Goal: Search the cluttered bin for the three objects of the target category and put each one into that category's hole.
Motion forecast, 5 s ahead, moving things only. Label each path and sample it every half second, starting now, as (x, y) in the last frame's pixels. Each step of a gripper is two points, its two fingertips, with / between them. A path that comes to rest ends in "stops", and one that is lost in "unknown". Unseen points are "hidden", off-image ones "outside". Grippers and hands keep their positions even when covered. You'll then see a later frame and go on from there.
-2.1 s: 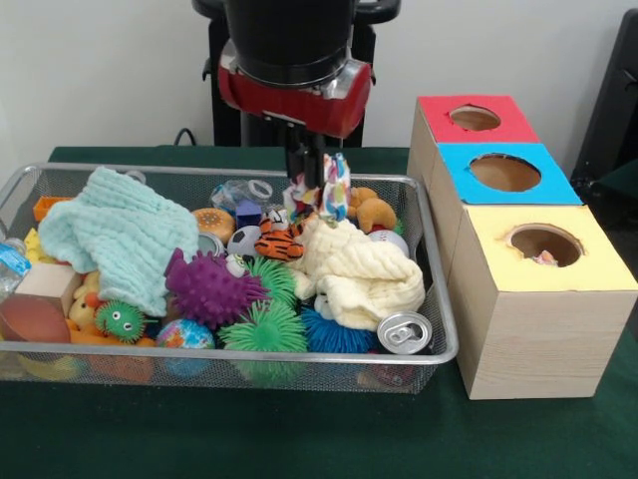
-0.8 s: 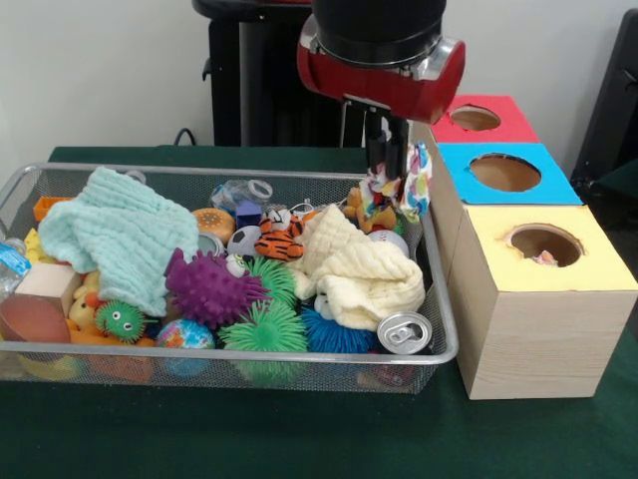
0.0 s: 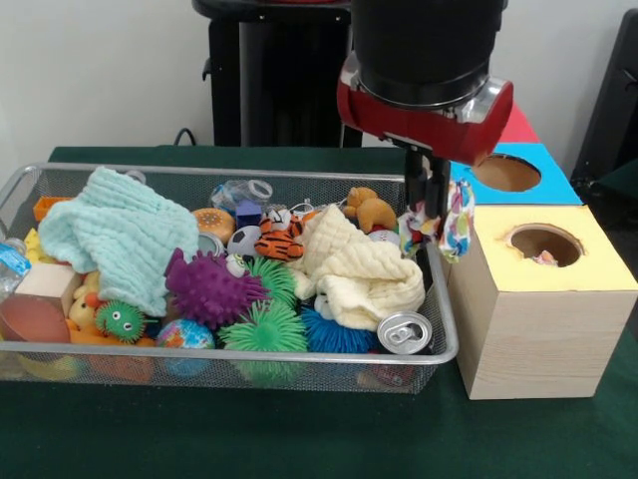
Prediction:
crumpled polka-dot paper: (440, 222) (471, 202) (512, 154) (544, 150) (551, 166) (549, 196) (539, 224) (529, 233) (519, 231) (520, 209) (565, 193)
gripper: (410, 209)/(410, 209) (440, 200)/(440, 200) (480, 147)/(480, 147) (515, 137)/(515, 137) (532, 147)/(532, 147) (532, 176)/(532, 176) (517, 209)/(517, 209) (506, 222)/(506, 222) (496, 223)/(496, 223) (493, 203)/(493, 203) (533, 175)/(533, 175)

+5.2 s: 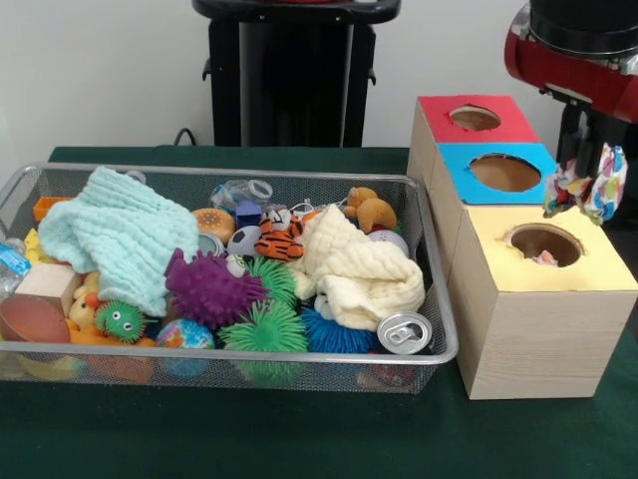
crumpled polka-dot paper: (588, 186) (578, 200) (561, 206) (548, 211) (548, 217) (564, 226) (574, 225) (558, 224) (530, 216) (507, 201) (503, 207)
gripper: (563, 171)/(563, 171) (554, 185)/(554, 185) (537, 190)/(537, 190) (522, 195)/(522, 195) (520, 202)/(520, 202) (537, 209)/(537, 209) (554, 208)/(554, 208) (532, 210)/(532, 210) (497, 195)/(497, 195) (476, 185)/(476, 185) (468, 193)/(468, 193)

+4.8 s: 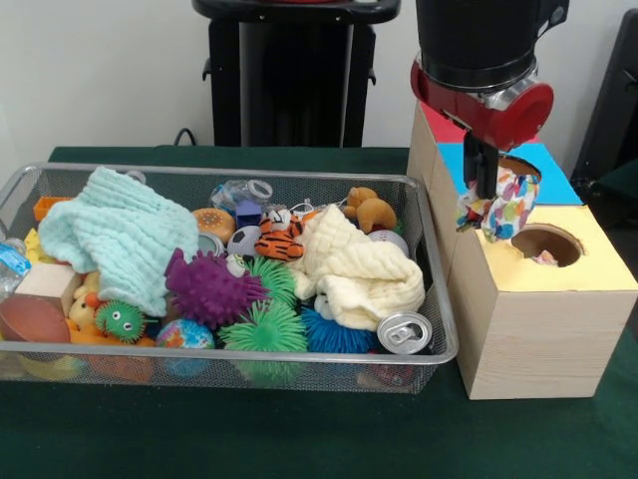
crumpled polka-dot paper: (499, 204) (509, 210) (531, 209) (539, 208) (535, 204) (544, 198) (551, 199) (544, 213) (538, 228) (537, 232) (542, 237)
gripper: (470, 189)/(470, 189) (483, 197)/(483, 197) (519, 195)/(519, 195) (517, 192)/(517, 192) (501, 190)/(501, 190) (522, 181)/(522, 181) (530, 181)/(530, 181) (520, 193)/(520, 193) (500, 212)/(500, 212) (495, 227)/(495, 227) (500, 236)/(500, 236)

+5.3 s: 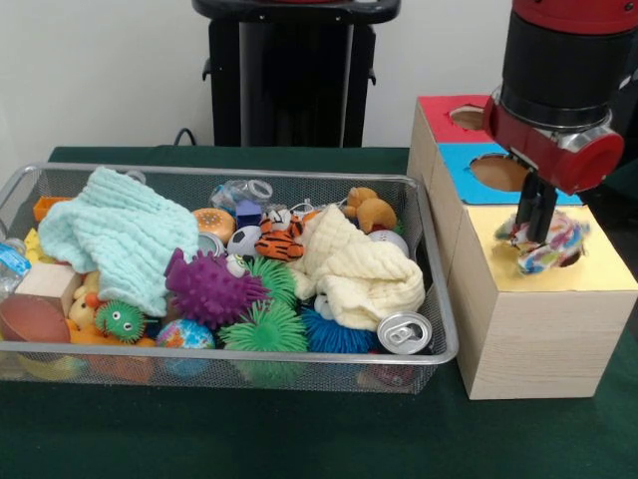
crumpled polka-dot paper: (545, 241) (573, 245) (583, 244) (583, 230) (580, 210) (541, 182) (494, 174) (465, 179) (471, 184) (478, 198) (483, 219)
gripper: (517, 233)/(517, 233) (545, 226)/(545, 226) (555, 225)/(555, 225) (556, 213)/(556, 213) (560, 193)/(560, 193) (515, 160)/(515, 160) (463, 147)/(463, 147) (433, 155)/(433, 155) (443, 160)/(443, 160) (451, 171)/(451, 171) (456, 198)/(456, 198)

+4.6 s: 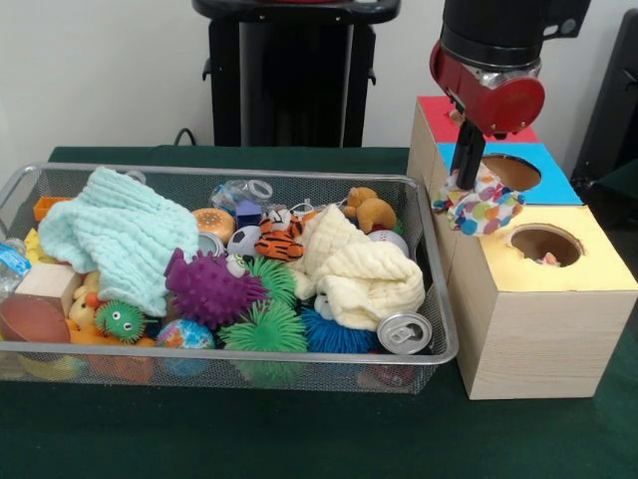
crumpled polka-dot paper: (478, 203) (484, 223) (476, 229) (496, 215) (517, 211) (534, 208) (536, 210) (535, 213) (537, 214) (545, 213) (550, 212)
gripper: (451, 175)/(451, 175) (456, 203)/(456, 203) (450, 210)/(450, 210) (469, 192)/(469, 192) (502, 179)/(502, 179) (508, 179)/(508, 179) (510, 181)/(510, 181) (509, 185)/(509, 185) (511, 187)/(511, 187) (525, 185)/(525, 185) (528, 185)/(528, 185)

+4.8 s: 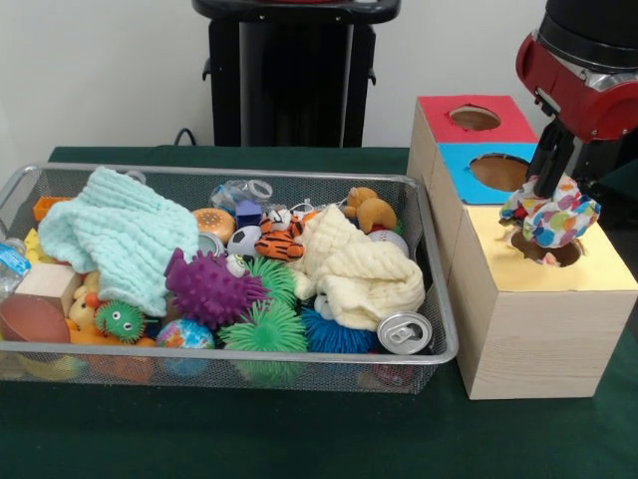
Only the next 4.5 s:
crumpled polka-dot paper: (550, 212) (550, 212) (541, 213) (526, 215) (525, 215) (524, 215) (522, 215) (506, 216) (481, 220) (472, 221)
gripper: (528, 185)/(528, 185) (527, 184)/(527, 184) (517, 185)/(517, 185) (502, 187)/(502, 187) (499, 187)/(499, 187) (499, 187)/(499, 187) (497, 187)/(497, 187) (480, 189)/(480, 189) (449, 191)/(449, 191) (443, 191)/(443, 191)

